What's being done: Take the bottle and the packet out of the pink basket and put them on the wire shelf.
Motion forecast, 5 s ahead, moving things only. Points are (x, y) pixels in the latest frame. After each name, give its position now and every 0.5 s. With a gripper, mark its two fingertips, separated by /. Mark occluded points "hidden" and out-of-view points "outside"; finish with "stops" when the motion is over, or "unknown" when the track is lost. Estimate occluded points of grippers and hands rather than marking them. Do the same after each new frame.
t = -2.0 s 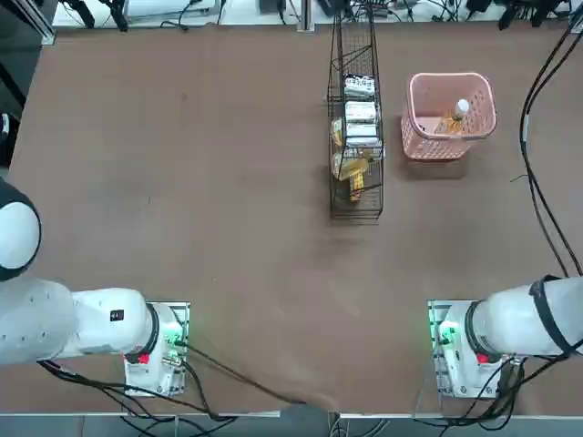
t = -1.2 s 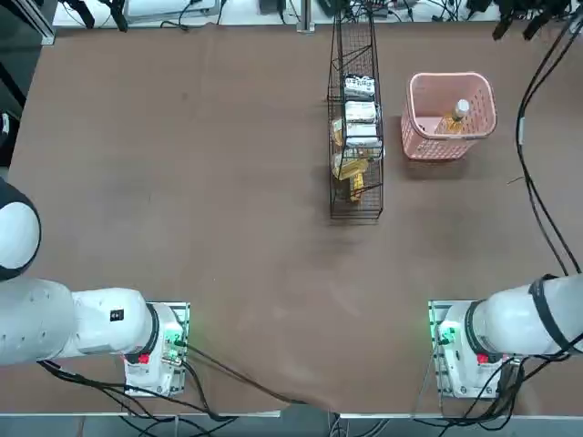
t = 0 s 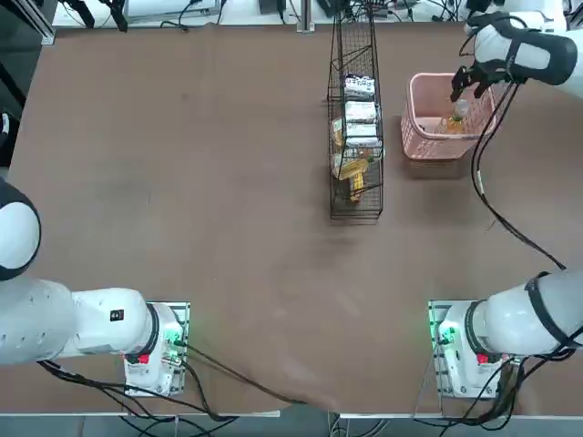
yellow drink bottle with white cap: (452, 123) (452, 123) (452, 123) (452, 123) (452, 123) (452, 123) (453, 122) (461, 105) (469, 69) (460, 39) (437, 30)
right gripper: (453, 100)/(476, 96) (452, 106)/(475, 102) (450, 112)/(472, 106) (450, 114)/(471, 109) (449, 116)/(469, 111) (449, 117)/(468, 113) (450, 116)/(468, 112) (460, 94)/(478, 91) (469, 57)/(487, 55) (462, 26)/(481, 27) (442, 15)/(460, 20)

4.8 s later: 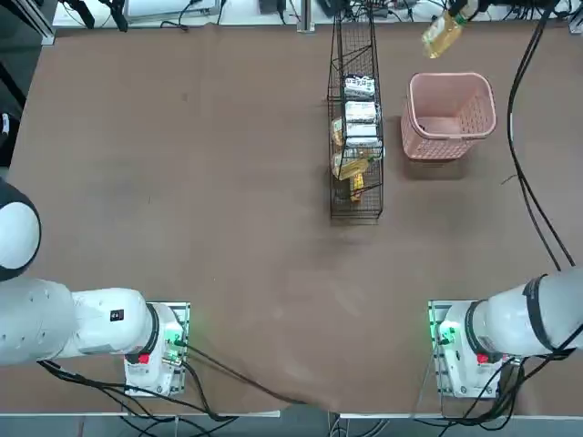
yellow drink bottle with white cap: (447, 29) (427, 30) (406, 31) (388, 36) (378, 54) (368, 71) (364, 75) stops
right gripper: (452, 15)/(471, 18) (433, 15)/(449, 22) (413, 15)/(427, 25) (396, 20)/(408, 33) (385, 40)/(397, 52) (374, 59)/(386, 71) (370, 64)/(383, 76) stops

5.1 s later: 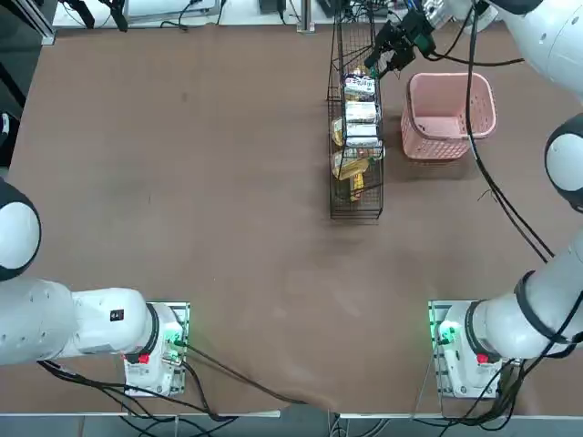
yellow drink bottle with white cap: (363, 76) (363, 76) (363, 76) (353, 87) stops
right gripper: (367, 66)/(380, 77) (367, 66)/(380, 77) (367, 66)/(380, 77) (367, 62)/(383, 77) (368, 60)/(384, 76) (375, 53)/(391, 68) (399, 43)/(416, 55) (433, 55)/(453, 61) (445, 76)/(467, 80) (437, 92)/(460, 96) (430, 103)/(453, 106)

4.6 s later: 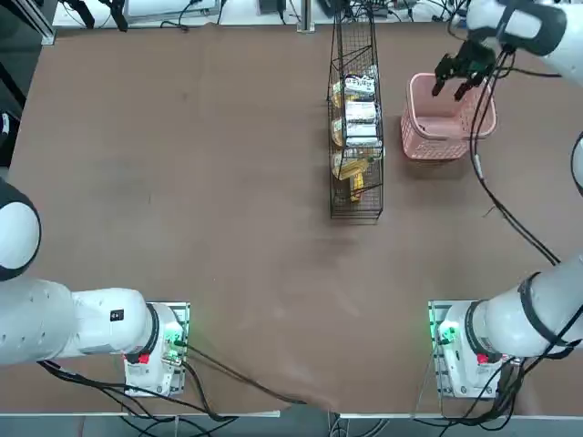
right gripper: (434, 95)/(456, 99) (429, 105)/(452, 109) (425, 116)/(447, 118) (421, 127)/(442, 127) (421, 128)/(440, 129) (421, 128)/(439, 130) (421, 128)/(437, 132) (421, 128)/(436, 132) (420, 128)/(434, 133) stops

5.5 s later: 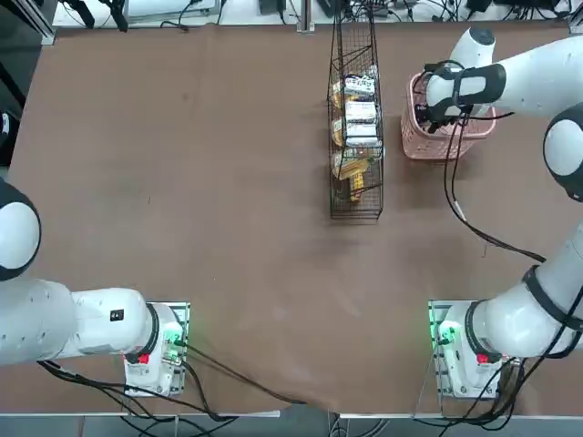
small white packet: hidden hidden hidden hidden hidden hidden hidden hidden (425, 129) (427, 127) (435, 117)
right gripper: (419, 127)/(429, 135) (419, 128)/(428, 136) (419, 129)/(428, 137) (420, 130)/(428, 137) (420, 131)/(427, 137) (420, 131)/(427, 137) (420, 132)/(426, 137) (420, 130)/(426, 136) (419, 127)/(427, 133) (419, 123)/(430, 127) (425, 115)/(440, 115)

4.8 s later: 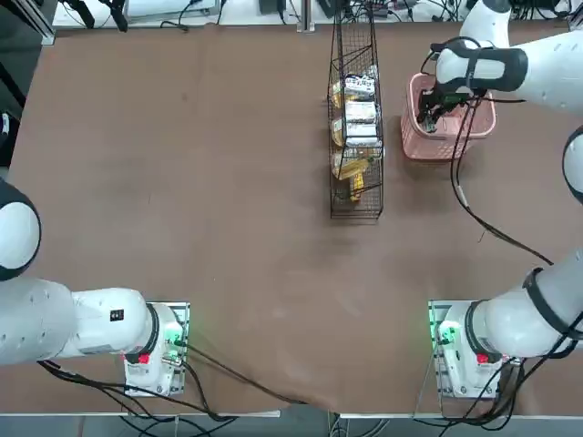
small white packet: (429, 124) (440, 111) (452, 91) (464, 61) (460, 32) (441, 16) (427, 14) (411, 14) (385, 19) (370, 23) (363, 29)
right gripper: (420, 121)/(434, 122) (430, 109)/(446, 108) (440, 90)/(458, 87) (451, 61)/(470, 56) (446, 34)/(466, 25) (426, 19)/(445, 11) (412, 21)/(427, 10) (396, 24)/(409, 10) (377, 32)/(387, 16) (367, 38)/(374, 21) (360, 43)/(368, 27)

